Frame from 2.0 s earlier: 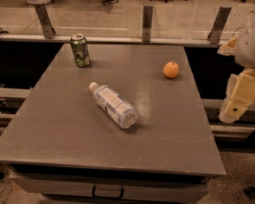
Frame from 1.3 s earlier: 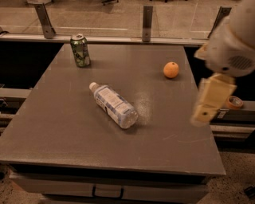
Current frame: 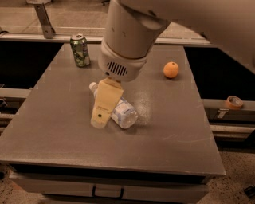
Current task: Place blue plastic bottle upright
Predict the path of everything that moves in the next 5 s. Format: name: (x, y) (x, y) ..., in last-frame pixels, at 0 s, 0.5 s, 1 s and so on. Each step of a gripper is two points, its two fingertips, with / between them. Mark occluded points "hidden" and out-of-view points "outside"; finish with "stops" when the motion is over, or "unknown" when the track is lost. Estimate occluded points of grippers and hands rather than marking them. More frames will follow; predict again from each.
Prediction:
clear plastic bottle with blue label: (114, 106) (114, 106) (113, 105) (113, 104) (116, 100) (119, 96) (122, 84) (140, 51) (141, 43) (152, 39) (163, 36)
robot gripper with tan fingers: (98, 124)/(119, 62) (99, 117)/(119, 69) (100, 117)/(121, 78) (101, 117)/(121, 85) (107, 111)/(121, 88) (113, 106)/(121, 90) (116, 95)/(123, 81) (131, 63)/(139, 48) (130, 55)/(138, 41) (141, 51)/(148, 36) (152, 46)/(158, 32)

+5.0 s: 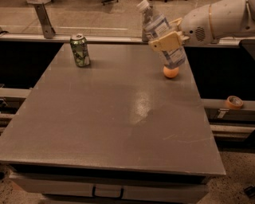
clear plastic bottle with blue label: (163, 36) (168, 38) (166, 43) (164, 53) (166, 63) (168, 73) (167, 80) (167, 87) (168, 90) stops
robot gripper with tan fingers: (152, 46)/(158, 32) (156, 48)/(160, 33) (154, 53)/(158, 39) (153, 62)/(157, 49) (155, 73)/(160, 59) (158, 83)/(162, 69) (157, 91)/(161, 76) (159, 103)/(163, 80) (166, 118)/(169, 70) (178, 112)/(176, 63) (218, 113)/(211, 64)

